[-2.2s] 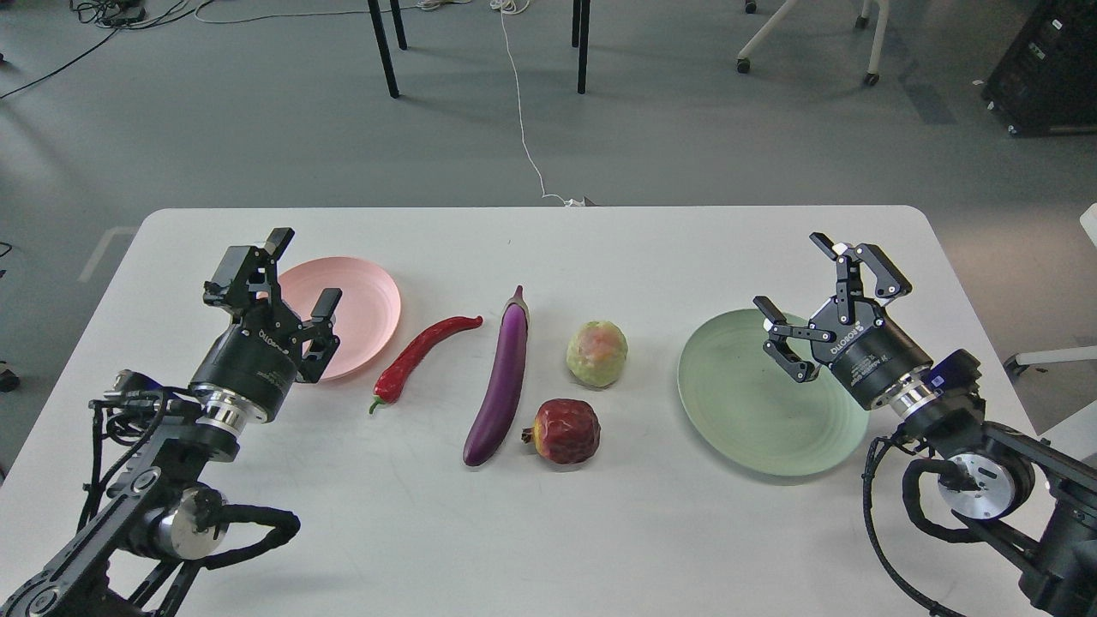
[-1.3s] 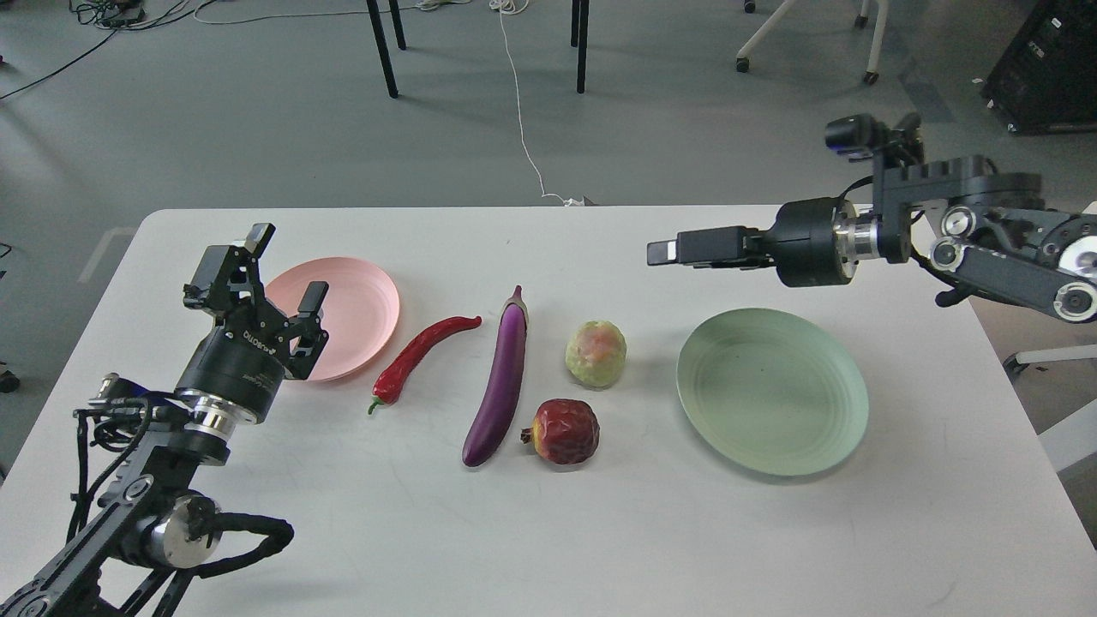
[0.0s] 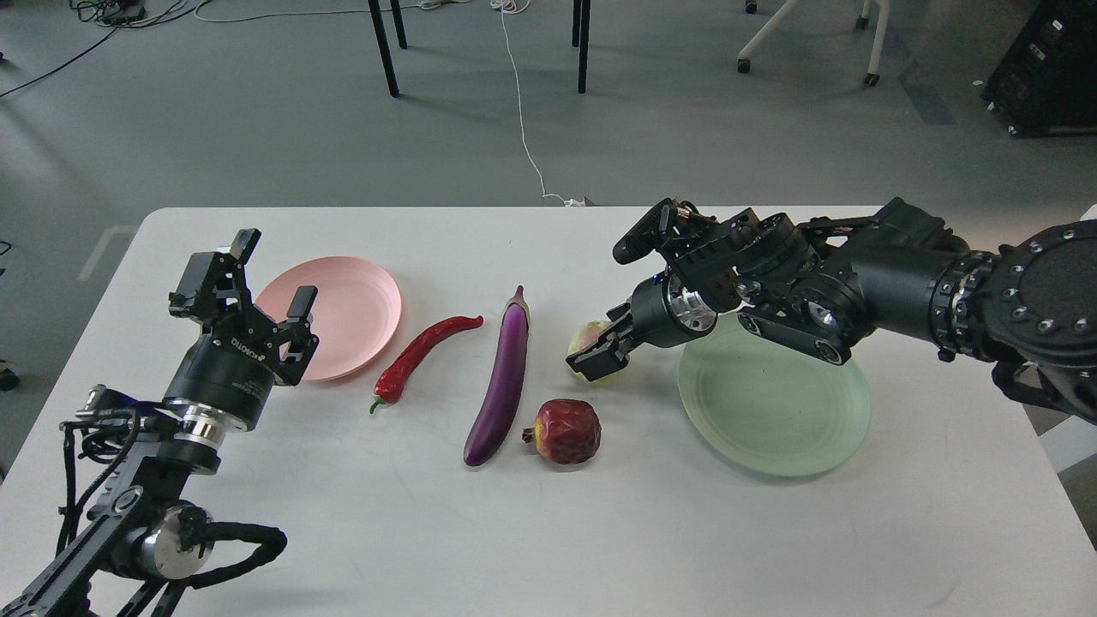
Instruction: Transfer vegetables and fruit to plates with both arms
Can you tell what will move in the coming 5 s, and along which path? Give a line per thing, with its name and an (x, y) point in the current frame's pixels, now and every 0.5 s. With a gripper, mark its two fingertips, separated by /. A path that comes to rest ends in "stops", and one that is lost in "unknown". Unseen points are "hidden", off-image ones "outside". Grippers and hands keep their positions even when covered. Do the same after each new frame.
green-pink peach: (596, 353) (600, 351) (710, 326) (799, 332) (806, 353) (806, 353) (806, 353) hidden (806, 353) stops
dark red pomegranate: (564, 430) (564, 430) (564, 430) (564, 430) (564, 430) (564, 430) (564, 430) (572, 421) (594, 398) (662, 370) (715, 391)
robot's left gripper: (251, 233)/(308, 284) (252, 234)/(309, 285) (258, 232)/(316, 283) (271, 238)/(329, 289) (271, 239)/(328, 290) (265, 246)/(324, 296) stops
robot's right gripper: (574, 363)/(610, 324) (595, 354)/(612, 333) (733, 281)/(753, 257) (789, 342)/(826, 306) (749, 326)/(788, 284) (591, 386)/(626, 346) (557, 430)/(590, 385) (548, 437)/(570, 402) (571, 411)/(587, 387) (713, 345)/(732, 320) (755, 400)/(790, 359)

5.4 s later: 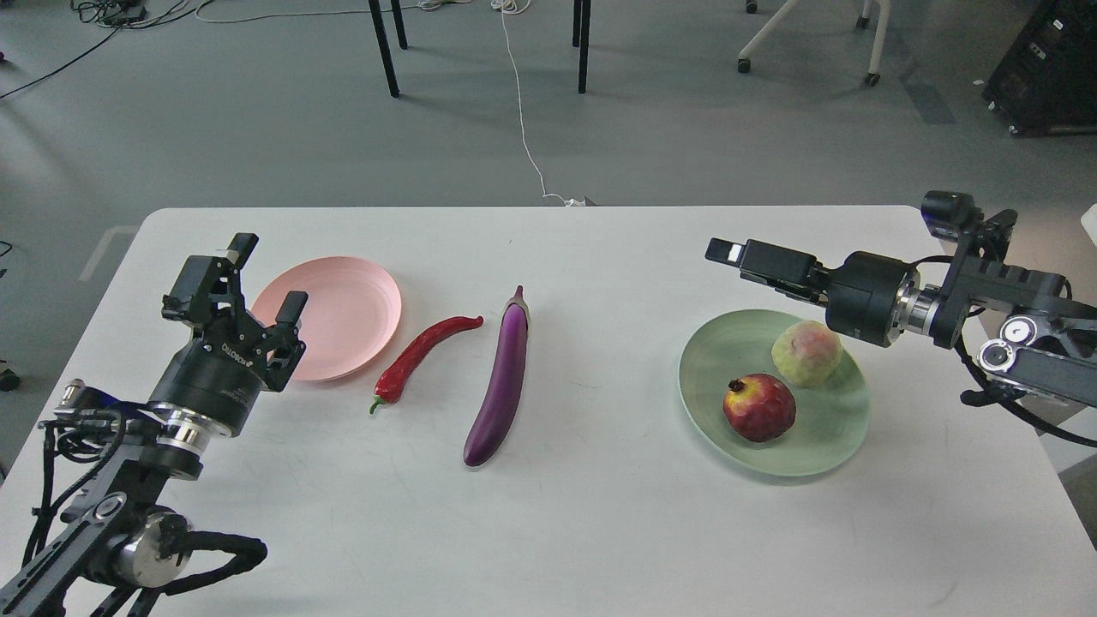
purple eggplant: (502, 379) (502, 379) (502, 379) (502, 379) (502, 379) (504, 375) (484, 348) (373, 299) (340, 315) (316, 312) (327, 314)
robot's left gripper: (249, 238)/(300, 291) (322, 178)/(331, 220) (525, 359)/(479, 325) (538, 378)/(485, 352) (532, 391)/(480, 367) (516, 390)/(504, 386) (499, 339)/(489, 337) (350, 302)/(329, 299) (329, 313)/(274, 305) (435, 279)/(384, 260) (476, 373)/(432, 337)
robot's right gripper: (710, 250)/(742, 268) (876, 198)/(821, 260) (886, 227)/(830, 286) (890, 239)/(835, 297) (893, 242)/(837, 300) (892, 250)/(837, 307) (891, 256)/(836, 314) (887, 260)/(833, 318) (882, 265)/(829, 322) (891, 256)/(836, 313) (893, 271)/(839, 327)

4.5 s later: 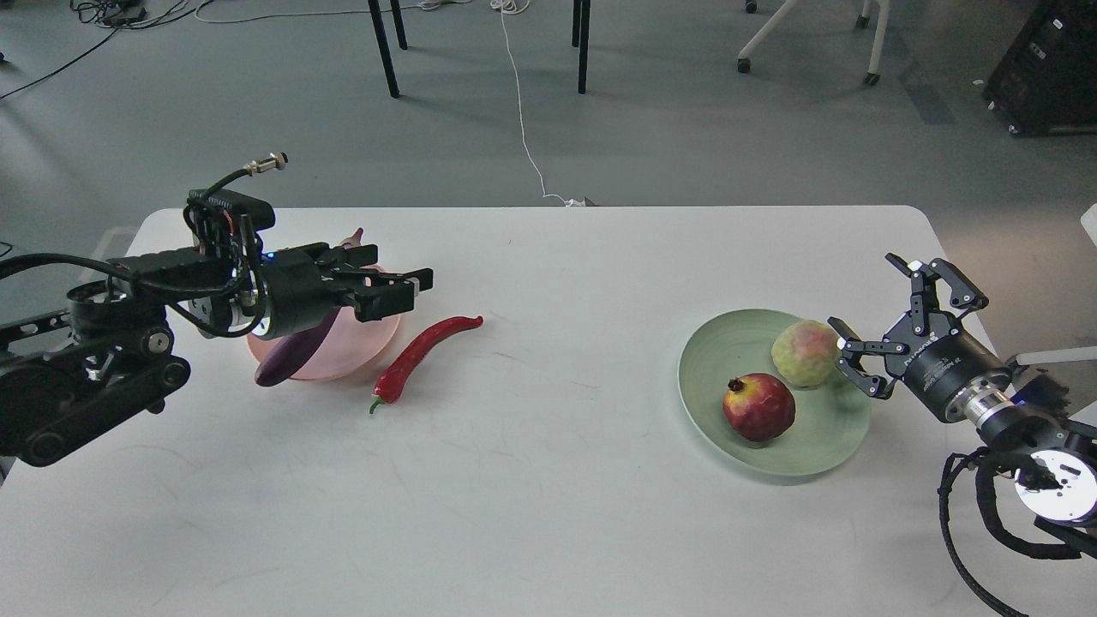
red chili pepper: (418, 355) (418, 355) (418, 355) (422, 356) (422, 357) (422, 357) (433, 351) (432, 328) (372, 253) (296, 286) (302, 314)
robot's left gripper: (438, 280)/(387, 261) (476, 373)/(432, 337) (438, 395)/(394, 360) (434, 403)/(389, 370) (437, 403)/(392, 371) (438, 402)/(392, 372) (435, 391)/(425, 385) (435, 376)/(430, 373) (327, 282)/(317, 278) (289, 326)/(231, 310) (311, 175)/(266, 193)

